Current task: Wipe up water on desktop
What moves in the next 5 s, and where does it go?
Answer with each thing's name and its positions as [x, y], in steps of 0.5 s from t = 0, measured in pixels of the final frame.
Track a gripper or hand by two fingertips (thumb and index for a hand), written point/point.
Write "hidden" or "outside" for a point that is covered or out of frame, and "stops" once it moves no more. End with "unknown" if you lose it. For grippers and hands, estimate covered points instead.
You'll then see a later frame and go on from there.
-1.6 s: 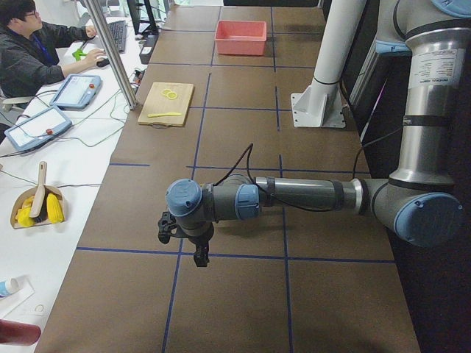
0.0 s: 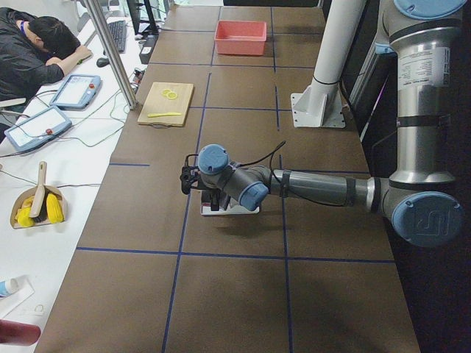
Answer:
dark grey cloth: [213, 198] [213, 198] [213, 198] [213, 197] [213, 196] [213, 195] [212, 193] [211, 191] [209, 180] [205, 152] [201, 123]
robot's left gripper: [216, 205]/[216, 182] [223, 199]/[222, 178] [224, 200]/[223, 183] [223, 200]/[223, 185] [223, 196]/[223, 190] [223, 192]/[223, 191] [224, 191]/[224, 190] [222, 186]/[222, 185] [218, 179]/[218, 178] [206, 141]/[206, 140] [199, 106]/[198, 105]

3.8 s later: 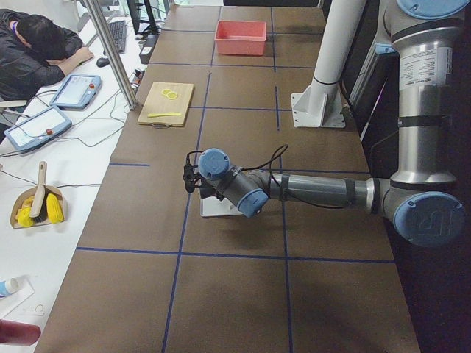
dark grey cloth: [210, 190] [207, 162] [203, 134] [200, 110] [202, 107] [205, 104] hidden hidden hidden hidden hidden
hand on the right: [52, 61]/[46, 61] [52, 61]/[46, 61] [52, 61]/[46, 61] [52, 61]/[46, 61] [52, 61]/[47, 61] [53, 62]/[48, 62] [47, 53]/[43, 51] [41, 44]/[38, 39] [36, 36]/[34, 30] [41, 45]/[37, 43] [46, 54]/[41, 57]
robot's left gripper: [221, 184]/[220, 183] [210, 158]/[210, 157] [199, 116]/[198, 115] [202, 99]/[202, 98] [211, 93]/[210, 92] [206, 90]/[206, 90] [212, 79]/[211, 79] [218, 68]/[218, 67] [225, 62]/[224, 61] stops
robot's right gripper: outside outside outside [222, 8]/[218, 2] [213, 34]/[206, 28] [222, 52]/[213, 46] [229, 61]/[219, 54] [234, 66]/[224, 58] [239, 70]/[229, 63] [242, 72]/[231, 65] [239, 72]/[232, 67]

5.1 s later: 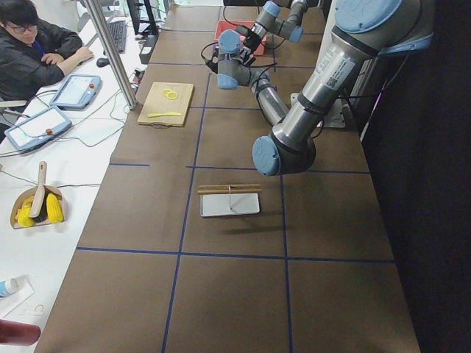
dark grey cloth: hidden hidden hidden hidden hidden [239, 69] [242, 63] [244, 58] [247, 56] [252, 56] [257, 58]
hand on the left: [88, 50]/[93, 54] [76, 49]/[82, 50] [64, 49]/[70, 46] [52, 48]/[58, 42] stops
hand on the right: [47, 56]/[41, 60] [49, 52]/[46, 53] [51, 48]/[51, 46] [53, 44]/[55, 39] [53, 43]/[56, 39] [53, 43]/[57, 39] outside outside outside outside outside
robot's left gripper: [227, 61]/[227, 61] [227, 61]/[227, 61] [228, 61]/[227, 61] [234, 66]/[223, 56] [236, 68]/[222, 55] [229, 71]/[215, 58] [214, 84]/[199, 69] [202, 102]/[187, 83] [177, 133]/[168, 109] [168, 168]/[164, 144] [180, 192]/[176, 169]
robot's right gripper: [239, 72]/[232, 68] [235, 71]/[235, 70] [235, 70]/[235, 70] [235, 70]/[235, 70] [235, 70]/[235, 69] [237, 65]/[237, 64] [243, 53]/[243, 53] [250, 51]/[250, 50] [250, 47]/[250, 47] [251, 46]/[251, 46] [260, 48]/[260, 48]

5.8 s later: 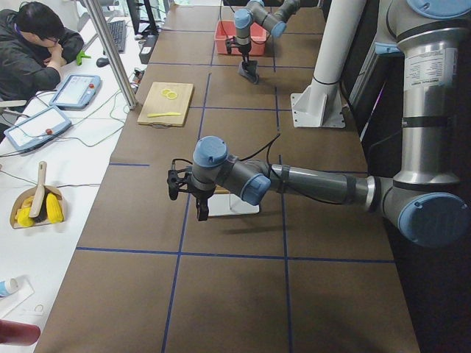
dark grey cloth: [249, 72] [235, 72] [227, 72] [230, 74] [244, 80] [258, 85] [245, 80] [230, 72] [219, 58] [228, 41] [237, 23]
robot's left gripper: [200, 217]/[198, 193] [204, 220]/[201, 196] [204, 221]/[202, 197] [210, 228]/[209, 204] [214, 239]/[216, 215] stops
robot's right gripper: [247, 65]/[247, 65] [230, 69]/[230, 69] [222, 65]/[222, 64] [226, 70]/[226, 70] [239, 78]/[239, 78] [257, 85]/[257, 85] [247, 78]/[247, 78] [228, 66]/[228, 66] [218, 52]/[218, 51] [229, 31]/[229, 30] [240, 13]/[240, 13]

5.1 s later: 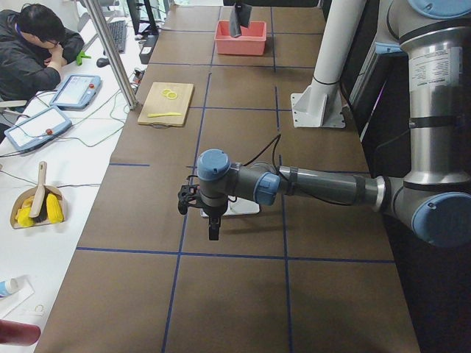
dark grey cloth: [239, 20] [242, 10] [241, 24] [241, 35] stops
robot's left gripper: [215, 237]/[217, 213] [216, 238]/[218, 214] [216, 238]/[218, 214] [218, 243]/[220, 219] [219, 247]/[222, 223] [213, 256]/[217, 230] [210, 258]/[213, 231] [210, 259]/[213, 231] [210, 258]/[213, 231] [210, 259]/[213, 232] [211, 264]/[214, 237]
robot's right gripper: [241, 11]/[241, 10] [245, 0]/outside [241, 6]/[241, 5] [240, 9]/[240, 5] [239, 9]/[237, 2] [237, 3]/outside outside stops

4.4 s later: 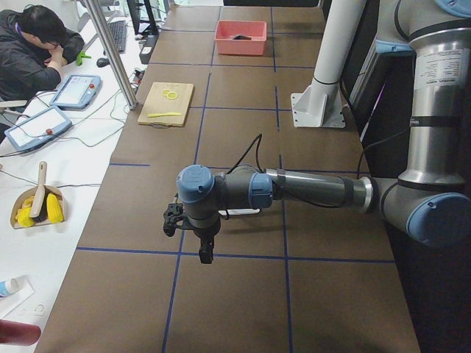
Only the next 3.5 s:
robot's left gripper: [210, 259]/[213, 232] [211, 263]/[214, 235] [211, 268]/[214, 241] [212, 270]/[215, 243] [212, 270]/[215, 242] [212, 269]/[215, 241] [212, 262]/[215, 234] [212, 261]/[214, 233]

